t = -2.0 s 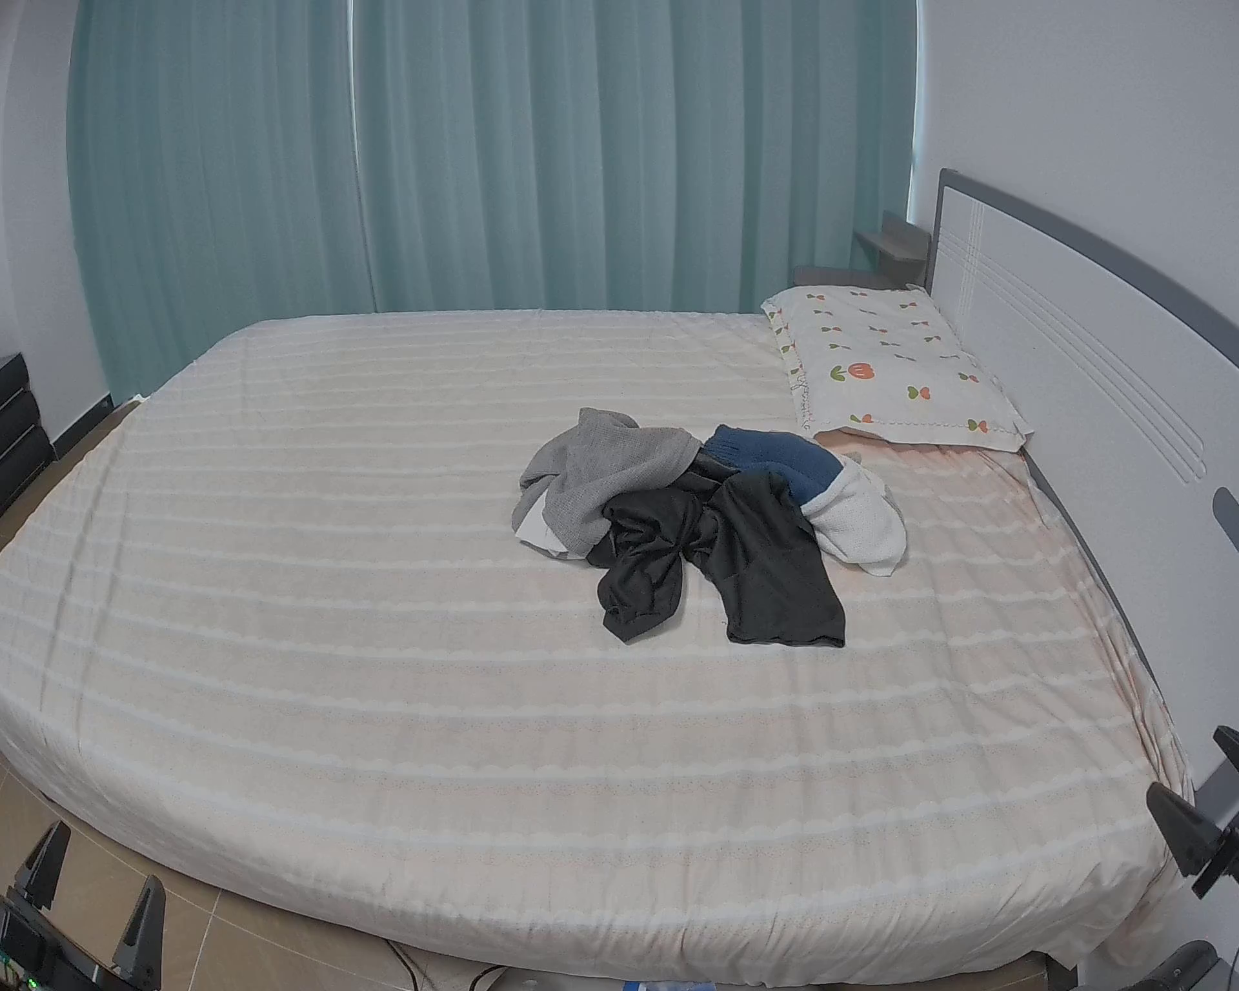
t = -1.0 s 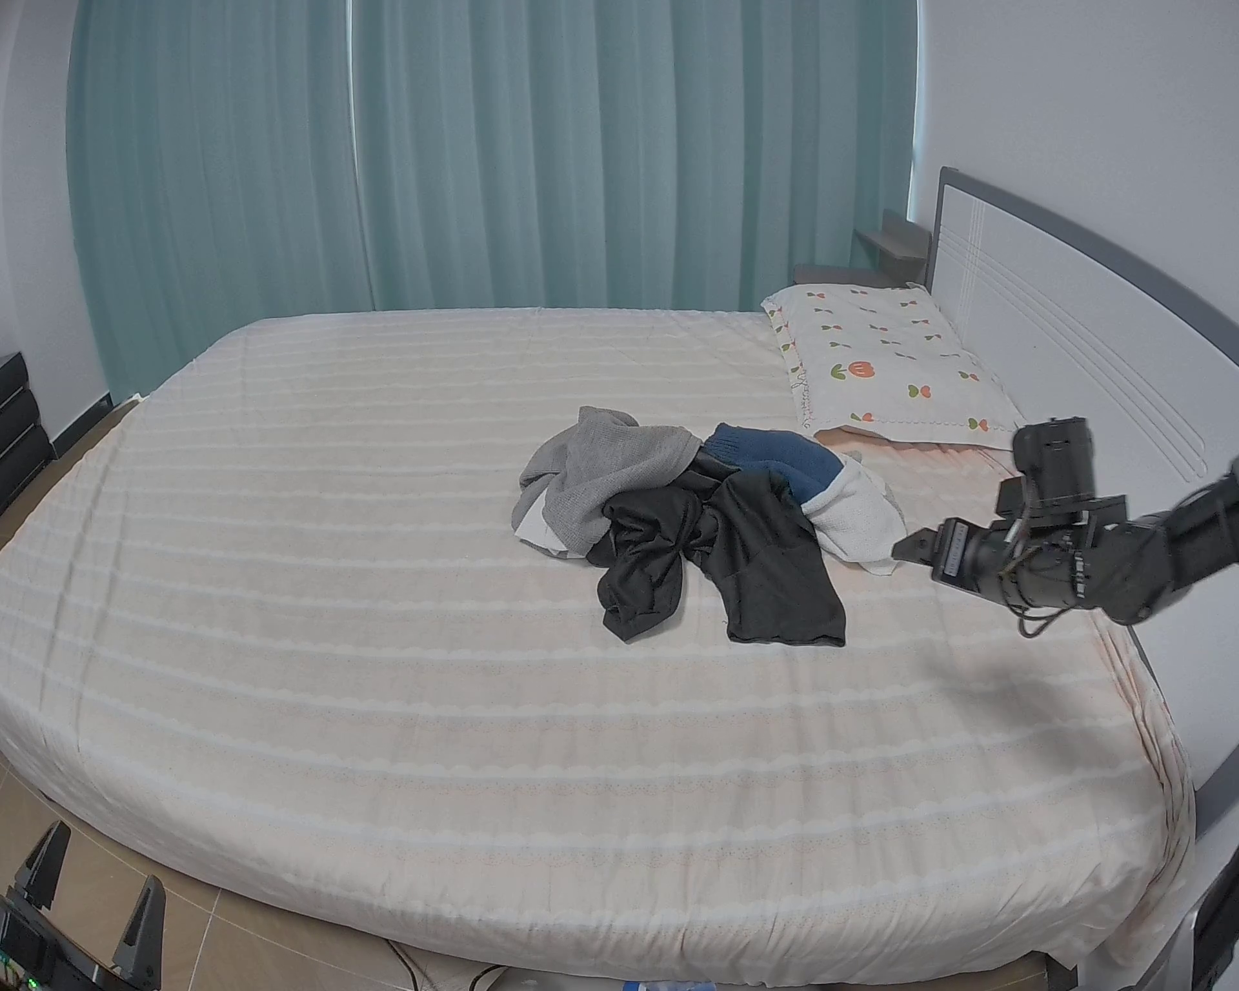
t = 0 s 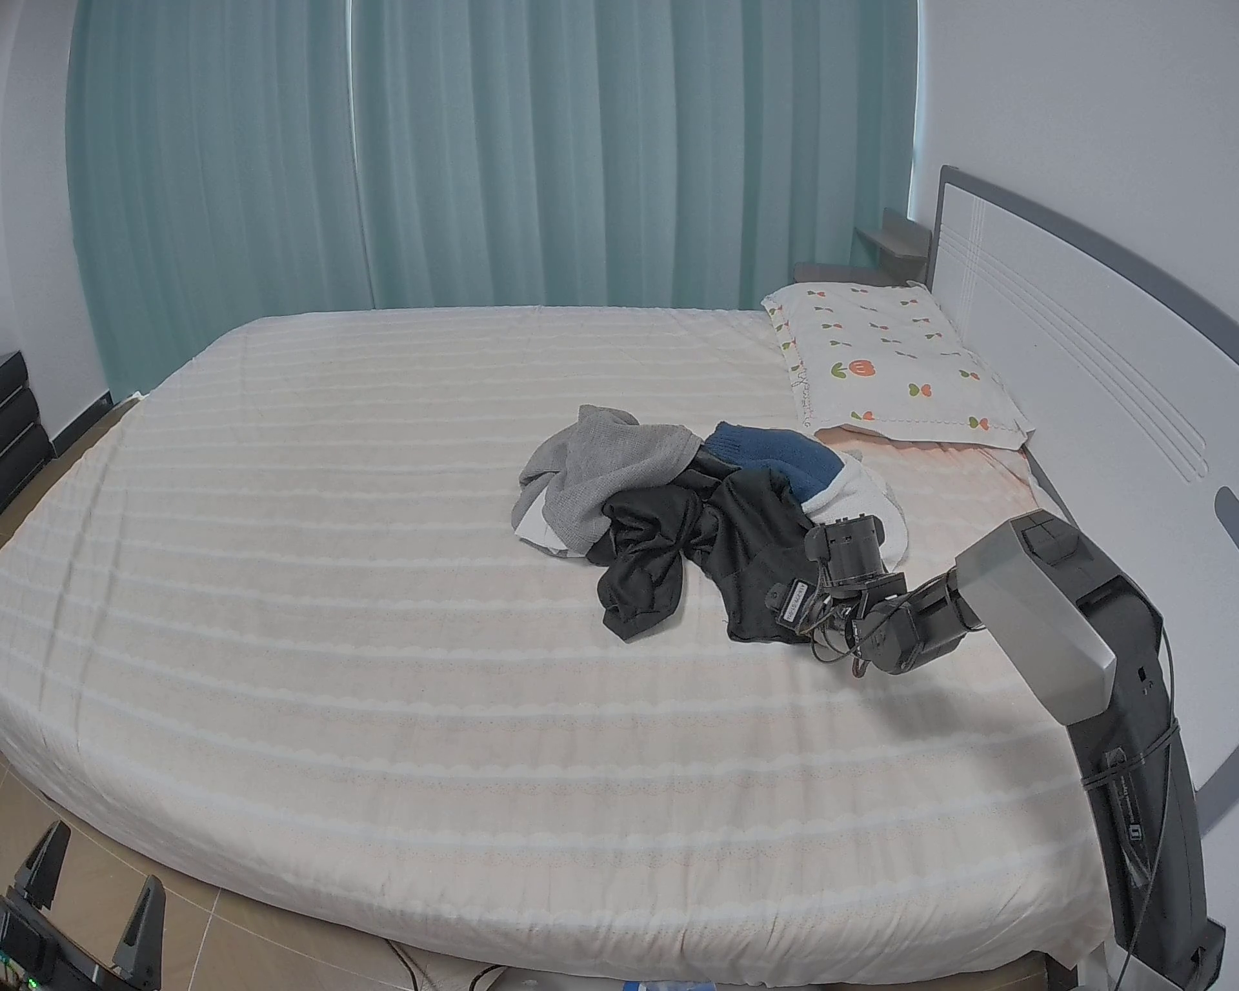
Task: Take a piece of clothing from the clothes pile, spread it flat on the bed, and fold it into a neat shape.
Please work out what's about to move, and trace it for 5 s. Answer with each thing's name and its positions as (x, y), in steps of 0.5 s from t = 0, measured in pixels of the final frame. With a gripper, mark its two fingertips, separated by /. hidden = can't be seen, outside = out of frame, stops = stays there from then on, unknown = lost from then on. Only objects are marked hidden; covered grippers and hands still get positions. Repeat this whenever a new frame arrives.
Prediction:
black T-shirt: (724, 550) (727, 561) (729, 573) (732, 584) (765, 624) (774, 634) (774, 637) (778, 637) (790, 635) (794, 619) (786, 604)
robot's left gripper: (68, 827)/(156, 880) (68, 827)/(156, 880) (68, 827)/(156, 880) (68, 827)/(156, 880) (63, 822)/(157, 881) outside/(66, 802) (110, 673)/(200, 724) (304, 633)/(408, 678) (511, 639)/(616, 674) (572, 659)/(671, 691) (599, 638)/(697, 660)
robot's right gripper: (777, 589)/(843, 620) (796, 613)/(801, 615) (795, 622)/(800, 625) (852, 611)/(856, 616) (933, 575)/(935, 579) (947, 564)/(948, 569) (945, 569)/(946, 574) (953, 565)/(954, 570) (973, 551)/(974, 556) (960, 489)/(961, 494) (914, 410)/(916, 416)

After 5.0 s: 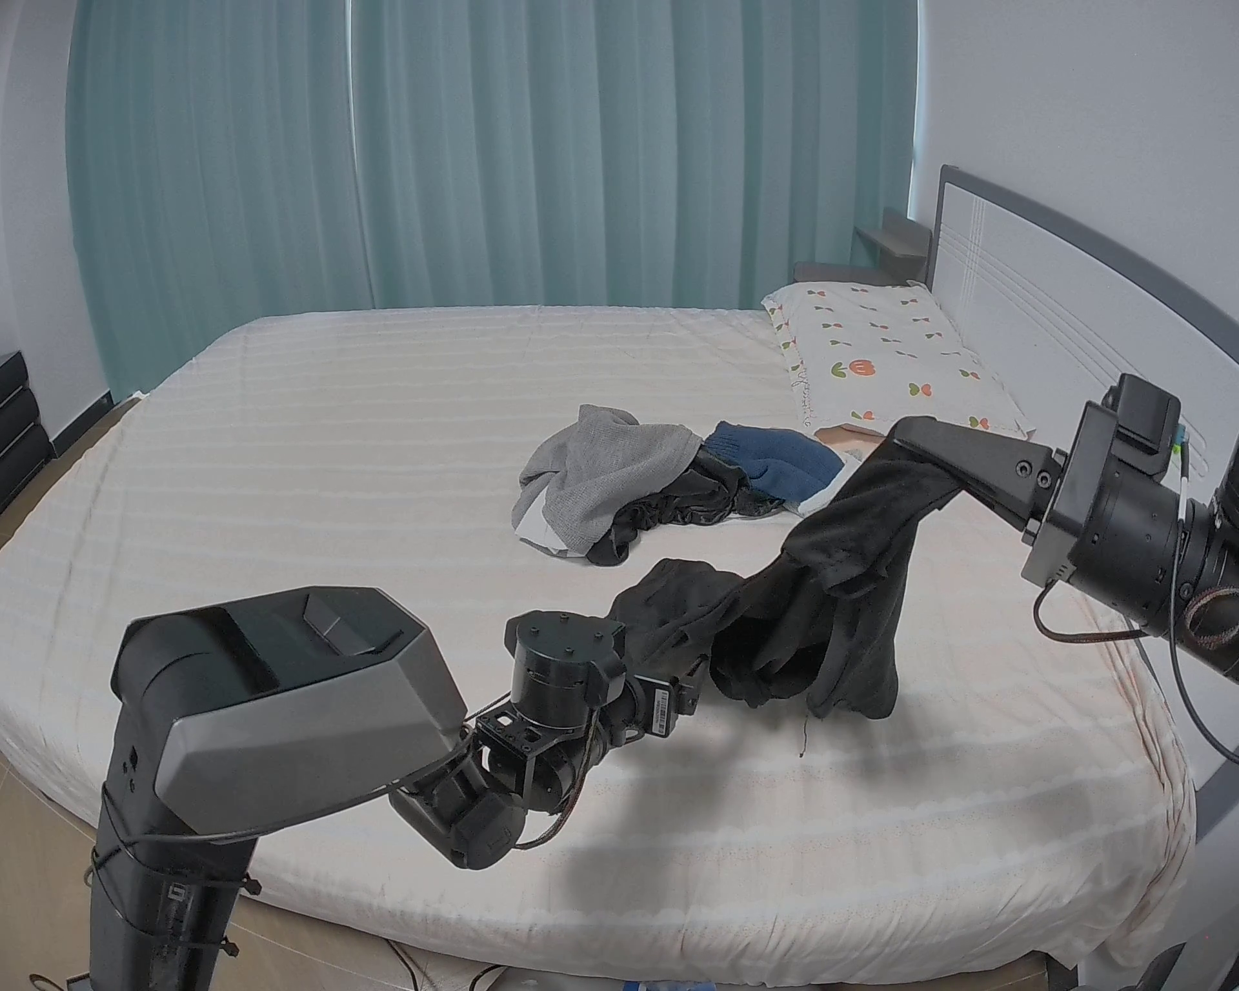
black T-shirt: (786, 604) (797, 619) (793, 621) (732, 571) (716, 593) (710, 632) (705, 672) (703, 664) (712, 640) stops
robot's left gripper: (599, 638)/(697, 660) (570, 621)/(662, 626) (582, 595)/(588, 595) (502, 480)/(509, 477) (451, 514)/(458, 510) (473, 627)/(478, 623) (460, 622)/(465, 618) (445, 612)/(450, 607) (441, 604)/(445, 600) (430, 586)/(435, 581) (421, 575)/(426, 570)
robot's right gripper: (914, 410)/(916, 416) (959, 323)/(959, 330) (967, 393)/(969, 399) (964, 293)/(966, 299) (965, 408)/(967, 414) (932, 535)/(934, 540) (924, 543)/(926, 547) (928, 538)/(931, 543) (941, 490)/(944, 495) (940, 476)/(942, 481) (945, 467)/(947, 472)

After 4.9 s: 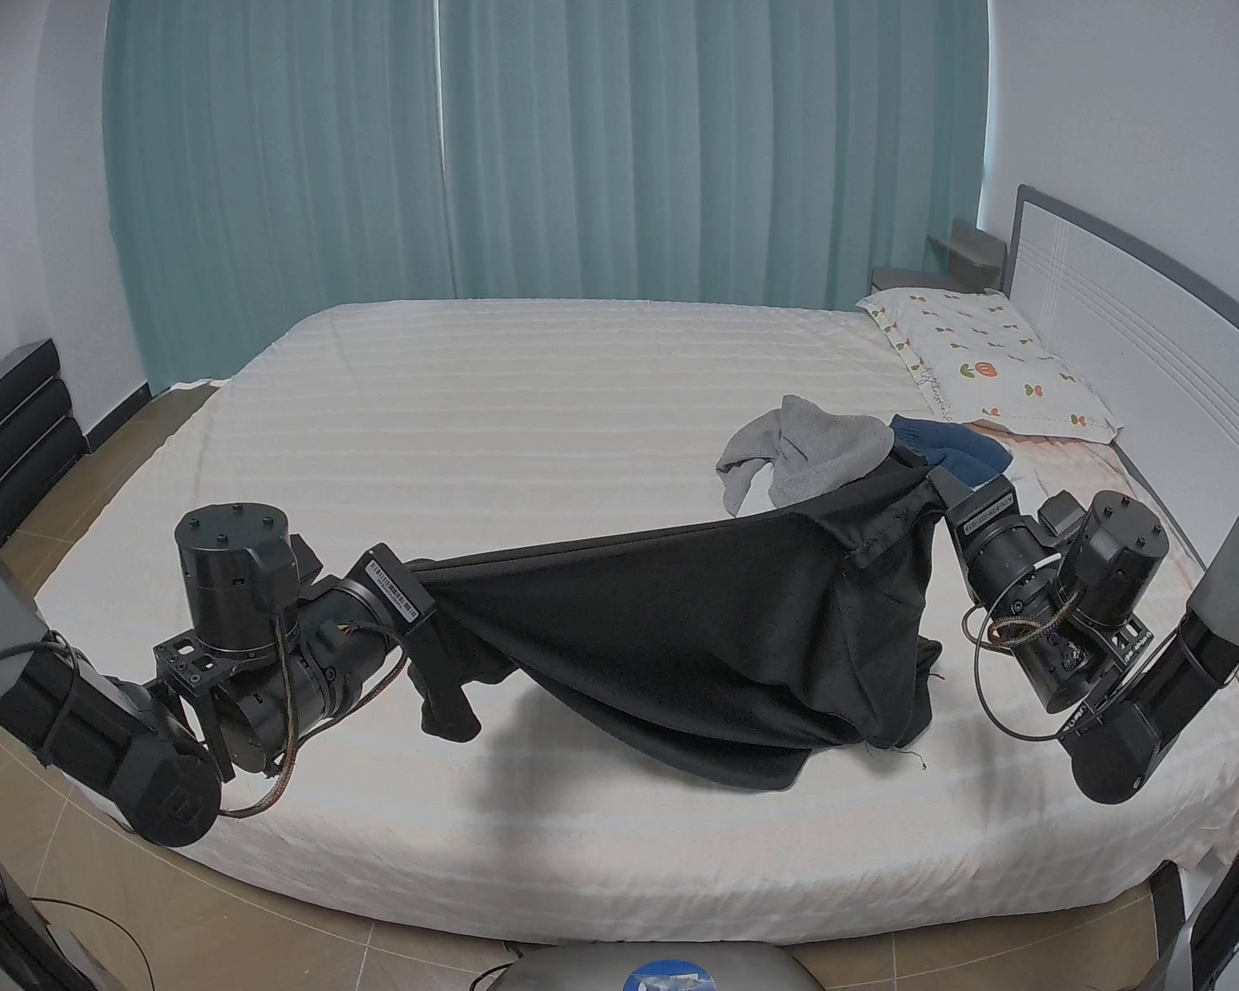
black T-shirt: (709, 631) (709, 635) (709, 637) (721, 623) (733, 609) (733, 557) (738, 506) (728, 566) (716, 662) (695, 730) (685, 748)
robot's left gripper: (423, 577)/(428, 572) (420, 575)/(424, 570) (418, 575)/(422, 570) (421, 581)/(425, 576) (420, 574)/(425, 569) (387, 502)/(391, 496) (387, 416)/(392, 409) (466, 467)/(470, 461) (505, 527)/(509, 523) (517, 587)/(525, 577) (473, 629)/(522, 564)
robot's right gripper: (945, 467)/(947, 472) (940, 473)/(941, 478) (937, 473)/(939, 478) (942, 484)/(944, 489) (1001, 422)/(1003, 427) (1107, 248)/(1108, 256) (1133, 138)/(1136, 146) (1017, 215)/(1020, 221) (917, 325)/(920, 330) (863, 457)/(871, 465) (847, 500)/(900, 545)

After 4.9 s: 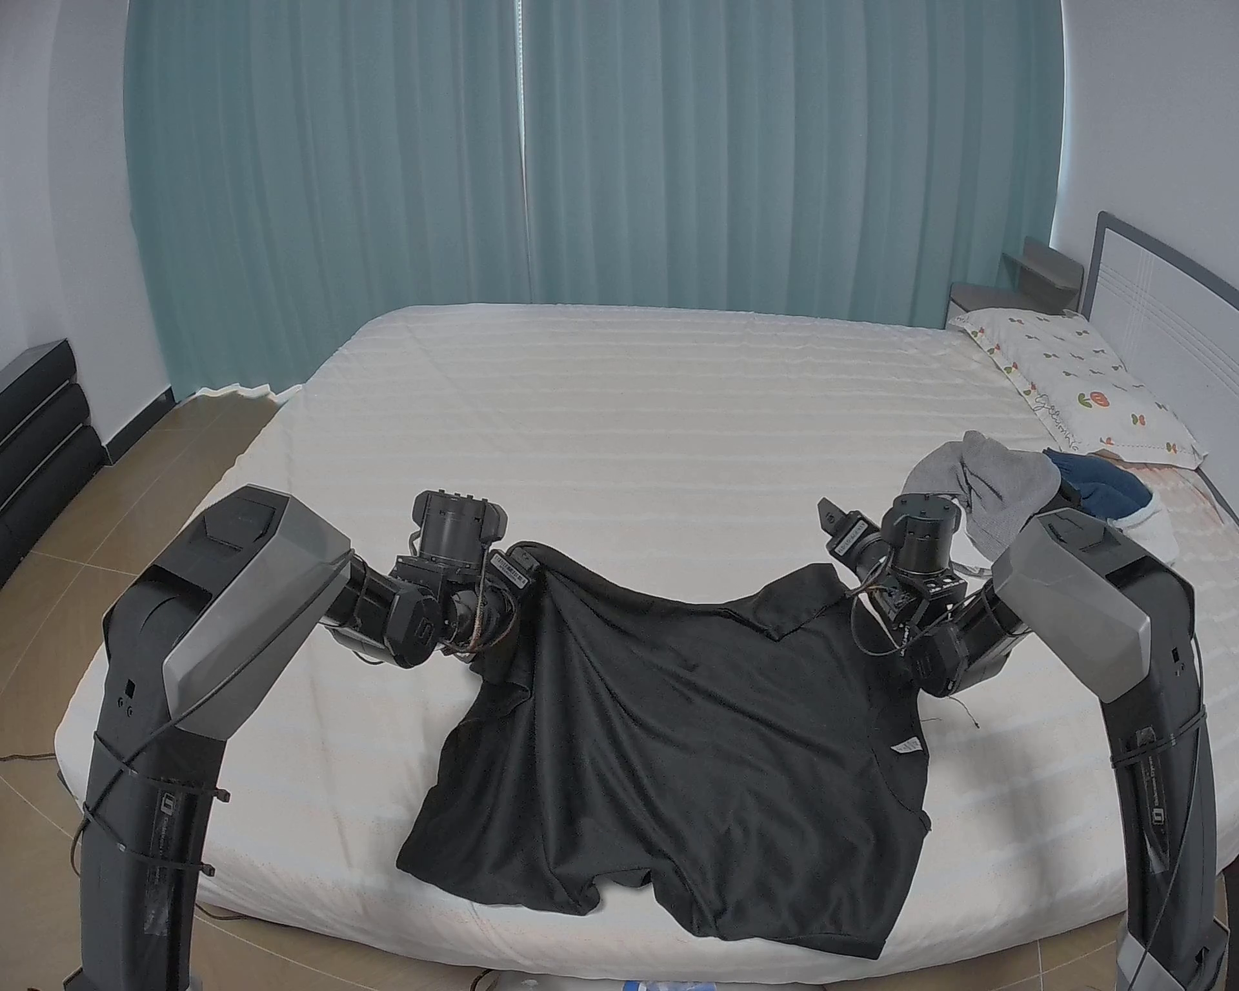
black T-shirt: (685, 749) (683, 745) (683, 753) (683, 753) (683, 752) (683, 736) (683, 713) (683, 710) (683, 710) (678, 701) (669, 692)
robot's left gripper: (481, 633)/(531, 569) (489, 631)/(534, 560) (457, 661)/(512, 598) (434, 679)/(485, 613) (397, 738)/(445, 672) (400, 781)/(461, 727) (399, 803)/(470, 759) (416, 804)/(459, 781) (425, 793)/(429, 791) (423, 786)/(427, 784) (426, 779)/(430, 777)
robot's right gripper: (836, 495)/(890, 540) (866, 547)/(915, 598) (864, 594)/(905, 655) (882, 644)/(926, 701) (888, 706)/(942, 749) (873, 753)/(932, 789) (866, 761)/(925, 796) (862, 762)/(921, 797) (847, 742)/(905, 778) (880, 694)/(884, 697) (872, 575)/(876, 578)

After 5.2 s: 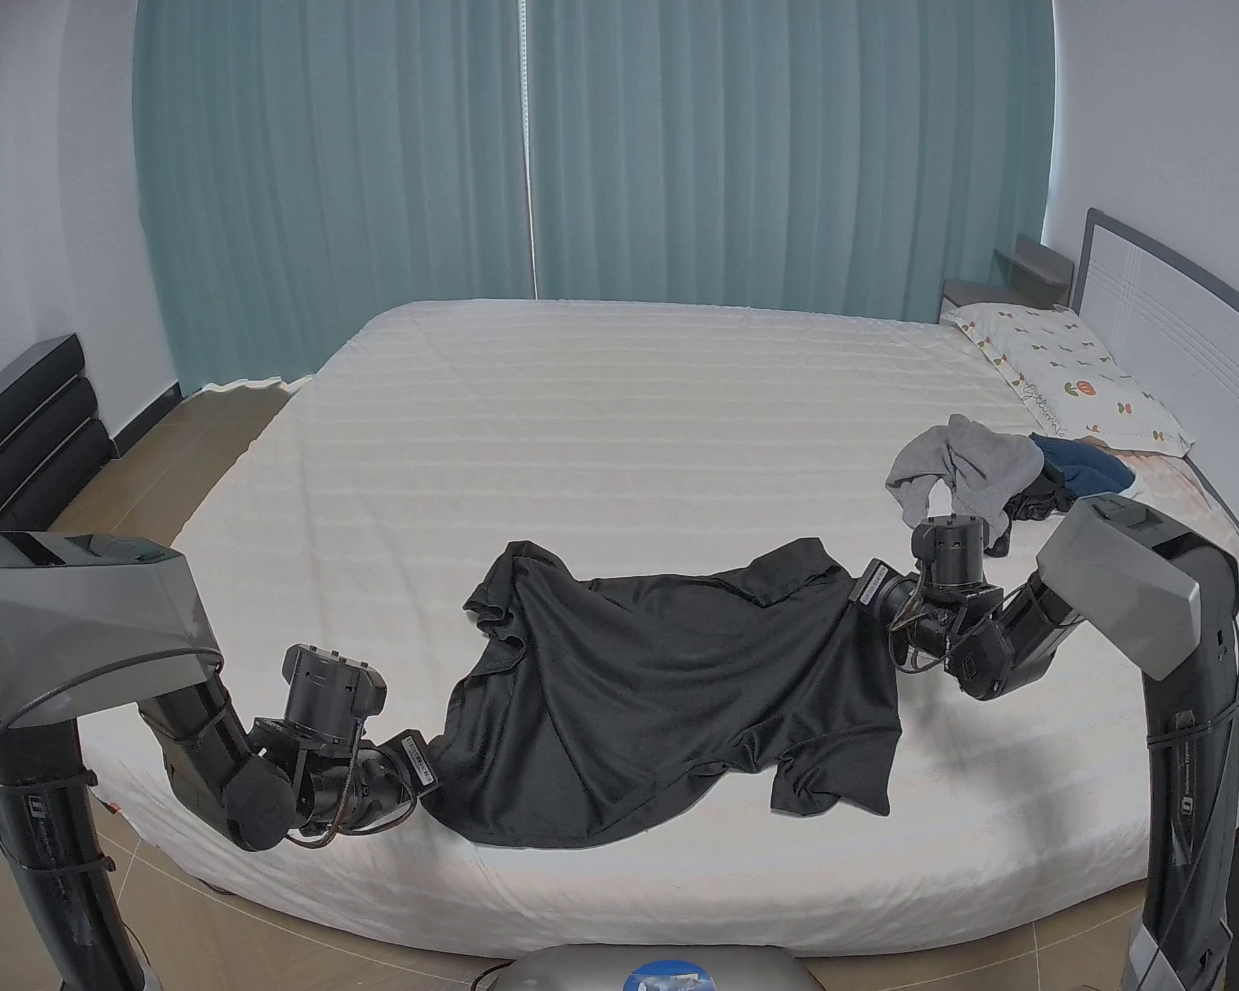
black T-shirt: (664, 689) (664, 689) (664, 689) (664, 688) (682, 703) (693, 725) (695, 730) (700, 731) (722, 736) (724, 741) (693, 743)
robot's left gripper: (427, 778)/(431, 776) (427, 778)/(432, 776) (428, 781)/(432, 779) (428, 781)/(432, 779) (418, 796)/(422, 794) (398, 828)/(403, 827) (363, 833)/(449, 813) (379, 796)/(459, 759) (379, 795)/(459, 758) (393, 793)/(470, 749) (412, 783)/(487, 734)
robot's right gripper: (863, 578)/(870, 583) (855, 611)/(910, 649) (836, 719)/(896, 750) (854, 759)/(872, 767) (929, 797)/(934, 798) (946, 857)/(951, 857) (905, 800)/(972, 818) (908, 732)/(959, 776) (911, 793)/(974, 817) (980, 766)/(1047, 782) (966, 693)/(1019, 739)

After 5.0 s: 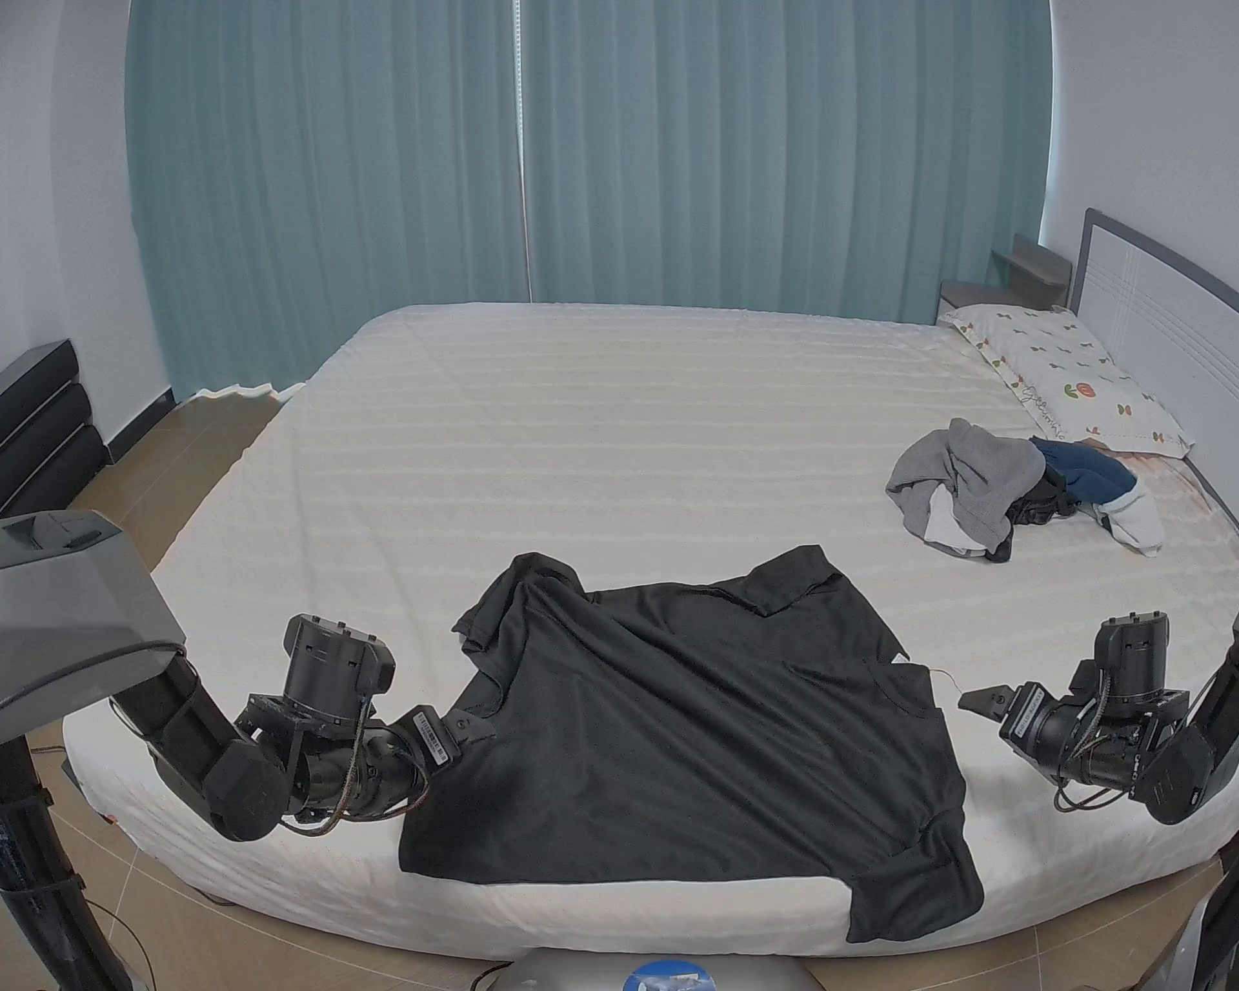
black T-shirt: (693, 743) (681, 749) (676, 751) (676, 751) (676, 751) (672, 747) (658, 734) (659, 737) (660, 739) (660, 739) (660, 719)
robot's left gripper: (412, 783)/(487, 734) (383, 679)/(442, 616) (406, 625)/(463, 570) (409, 652)/(463, 598) (427, 644)/(479, 594) (432, 593)/(434, 590) (390, 499)/(392, 496) (370, 548)/(405, 514) (361, 622)/(408, 569) (346, 739)/(396, 682) (351, 786)/(402, 730)
robot's right gripper: (966, 693)/(1019, 739) (916, 678)/(956, 740) (902, 691)/(941, 749) (899, 704)/(938, 761) (898, 702)/(938, 760) (904, 699)/(942, 757) (908, 689)/(945, 748) (909, 684)/(945, 743) (907, 664)/(944, 722) (894, 634)/(937, 691) (917, 630)/(948, 694)

